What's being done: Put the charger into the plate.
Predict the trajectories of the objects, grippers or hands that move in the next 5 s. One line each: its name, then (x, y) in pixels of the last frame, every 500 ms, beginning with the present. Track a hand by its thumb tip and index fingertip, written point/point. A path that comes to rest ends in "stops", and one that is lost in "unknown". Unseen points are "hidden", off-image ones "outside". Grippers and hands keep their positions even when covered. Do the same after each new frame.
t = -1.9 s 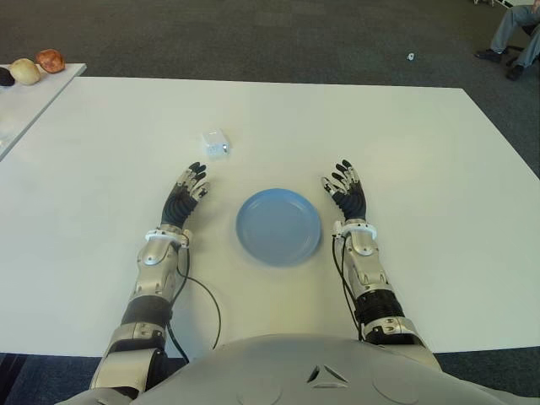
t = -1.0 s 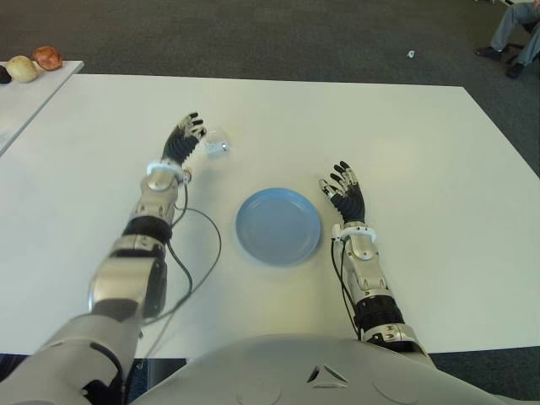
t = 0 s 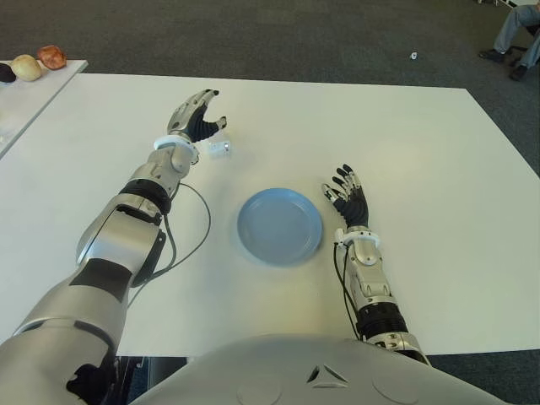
white charger: (216, 143) hidden hidden (216, 143) (216, 143) (216, 143) (215, 144) (213, 145) (212, 145) (213, 149) (216, 156)
left robot hand: (224, 118)/(218, 92) (239, 145)/(236, 110) (242, 162)/(242, 125) (239, 173)/(239, 138) (239, 174)/(235, 141) (239, 173)/(230, 141) (243, 169)/(229, 140) (244, 166)/(228, 139) (242, 163)/(226, 139) (236, 166)/(226, 145) (228, 172)/(227, 153)
right robot hand: (323, 185)/(343, 165) (324, 185)/(345, 165) (329, 187)/(348, 167) (335, 189)/(353, 171) (341, 193)/(358, 173) (344, 195)/(362, 175) (347, 196)/(363, 177) (350, 197)/(366, 178) (352, 197)/(368, 177) stops

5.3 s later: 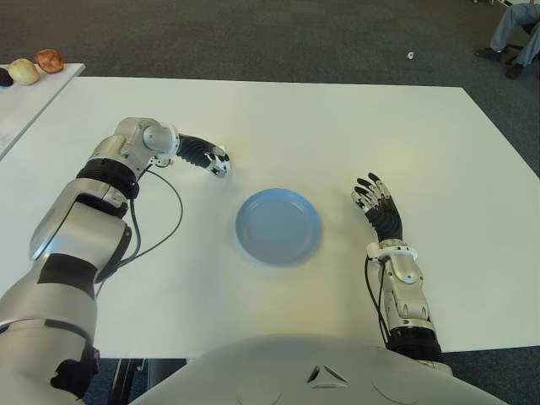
left robot hand: (224, 175)/(228, 159) (221, 181)/(228, 163) (219, 186)/(229, 168) (219, 189)/(229, 170) (223, 180)/(236, 155) (227, 161)/(241, 131) (229, 142)/(241, 106) (235, 155)/(241, 120) (237, 168)/(235, 140) (236, 174)/(231, 149) (234, 179)/(229, 155)

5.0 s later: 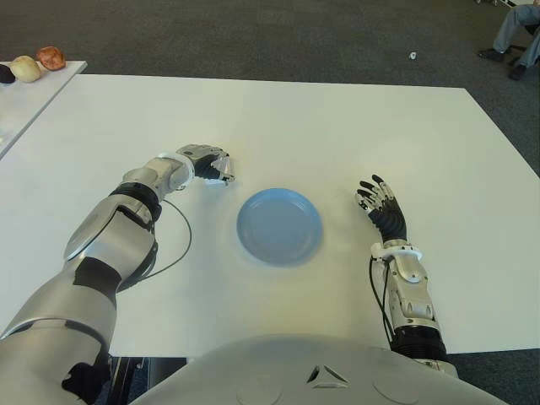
white charger: (219, 170) (217, 172) (213, 176) (211, 177) (211, 177) (210, 176) (205, 172) (198, 169) (195, 167) (194, 167) (205, 152)
left robot hand: (234, 179)/(229, 155) (231, 183)/(227, 158) (226, 193)/(223, 160) (228, 197)/(218, 159) (229, 195)/(215, 158) (229, 192)/(213, 157) (226, 185)/(210, 156) (223, 180)/(208, 155) (221, 179)/(205, 154) (220, 179)/(203, 153) (229, 167)/(216, 138)

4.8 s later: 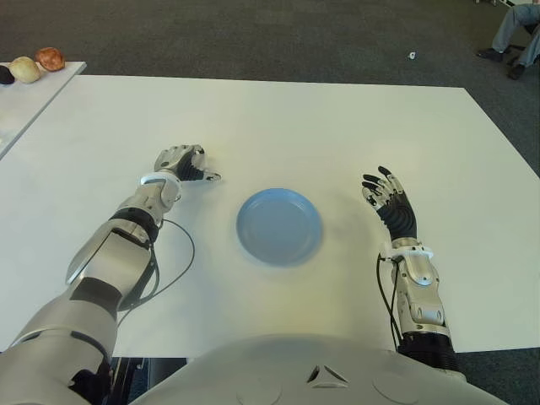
white charger: (195, 165) (219, 133) (244, 126) (264, 138) (280, 162) (283, 192) (282, 197) (281, 197) (276, 204) stops
left robot hand: (220, 177)/(204, 152) (243, 152)/(233, 118) (265, 150)/(262, 109) (282, 166)/(285, 122) (296, 189)/(301, 149) (297, 216)/(303, 181) (294, 221)/(300, 187) (293, 219)/(300, 186) (286, 232)/(303, 191) stops

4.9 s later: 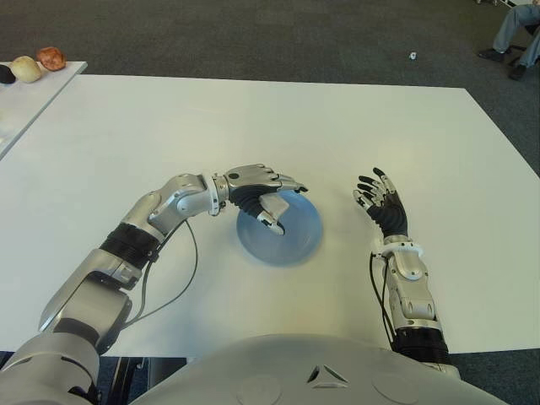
left robot hand: (283, 233)/(307, 190) (281, 233)/(305, 189) (280, 233)/(304, 189) (279, 233)/(304, 188) (277, 233)/(303, 186) (275, 230)/(302, 181) (264, 228)/(301, 188) (262, 231)/(302, 193) (264, 214)/(299, 173) (268, 184)/(292, 138) (273, 131)/(275, 82)

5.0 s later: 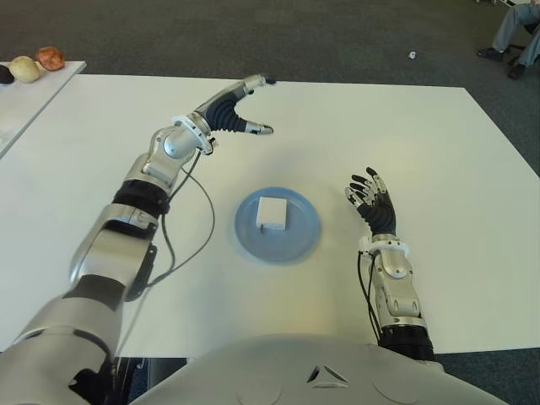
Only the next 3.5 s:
left robot hand: (273, 131)/(275, 82) (226, 131)/(217, 105) (210, 145)/(197, 129) (209, 166)/(197, 148) (208, 183)/(198, 163) (208, 198)/(200, 175) (210, 200)/(202, 177) (212, 202)/(204, 179)
right robot hand: (347, 189)/(367, 168) (349, 191)/(368, 172) (352, 193)/(370, 174) (356, 191)/(372, 175) (357, 186)/(374, 170) (358, 182)/(375, 166) (357, 179)/(373, 164) (355, 176)/(370, 162)

